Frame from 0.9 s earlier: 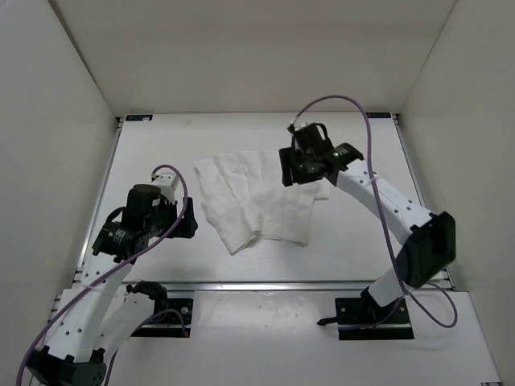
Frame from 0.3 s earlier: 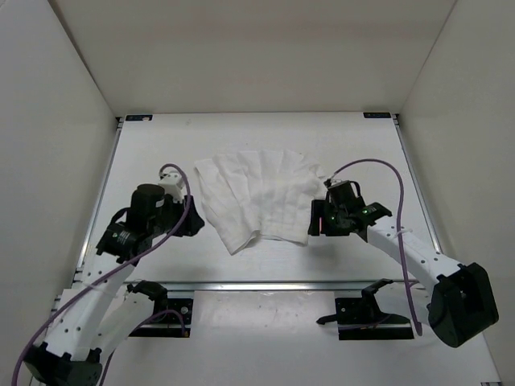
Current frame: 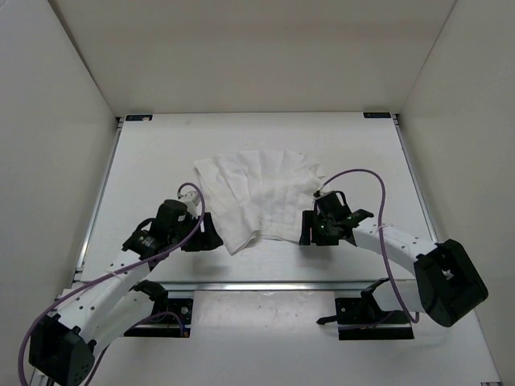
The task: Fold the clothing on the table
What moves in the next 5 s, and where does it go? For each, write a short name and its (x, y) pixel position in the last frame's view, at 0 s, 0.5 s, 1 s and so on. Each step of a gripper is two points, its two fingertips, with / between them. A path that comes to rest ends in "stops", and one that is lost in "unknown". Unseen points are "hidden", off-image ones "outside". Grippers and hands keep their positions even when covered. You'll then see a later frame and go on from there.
white pleated skirt: (260, 195) (260, 195) (261, 195) (263, 184) (254, 184) (249, 169) (249, 160) (249, 184) (252, 187) (258, 194) (259, 222)
left gripper: (223, 244)/(210, 213) (229, 245)/(216, 216) (235, 244)/(227, 228) (228, 195)/(225, 192) (214, 150)/(212, 147) (208, 153)/(207, 150) (213, 202)/(208, 190) (220, 236)/(209, 206) (222, 232)/(214, 211) (215, 232)/(213, 228) (209, 244)/(209, 240)
right gripper: (300, 244)/(303, 211) (298, 239)/(302, 210) (301, 238)/(304, 221) (305, 204)/(306, 200) (292, 154)/(293, 151) (292, 149)/(294, 146) (303, 189)/(307, 176) (301, 218)/(311, 187) (303, 221)/(309, 198) (310, 224)/(312, 220) (314, 251)/(313, 248)

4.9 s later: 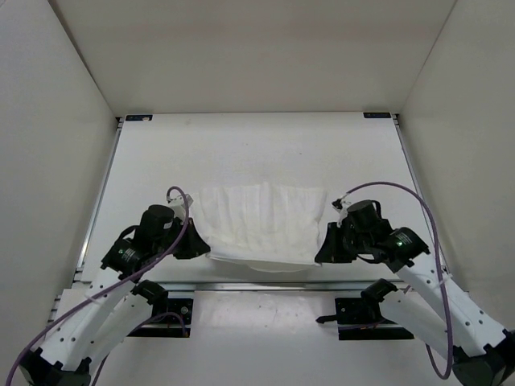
white pleated skirt: (260, 225) (257, 204) (254, 194) (251, 192) (263, 189) (268, 188) (263, 190) stops
left gripper: (211, 250)/(209, 247) (201, 207)/(207, 202) (193, 186)/(205, 178) (203, 204)/(203, 196) (222, 215)/(218, 210) (239, 215)/(237, 212) (246, 216)/(245, 212) (227, 216)/(240, 208) (221, 217)/(222, 199) (215, 217)/(204, 191) (207, 223)/(193, 191)
right gripper: (315, 261)/(315, 257) (309, 199)/(301, 194) (323, 184)/(308, 177) (306, 194)/(304, 187) (311, 196)/(315, 192) (283, 191)/(284, 188) (242, 197)/(242, 191) (236, 185)/(244, 150) (246, 176)/(251, 153) (257, 167)/(259, 156) (283, 165)/(285, 162)

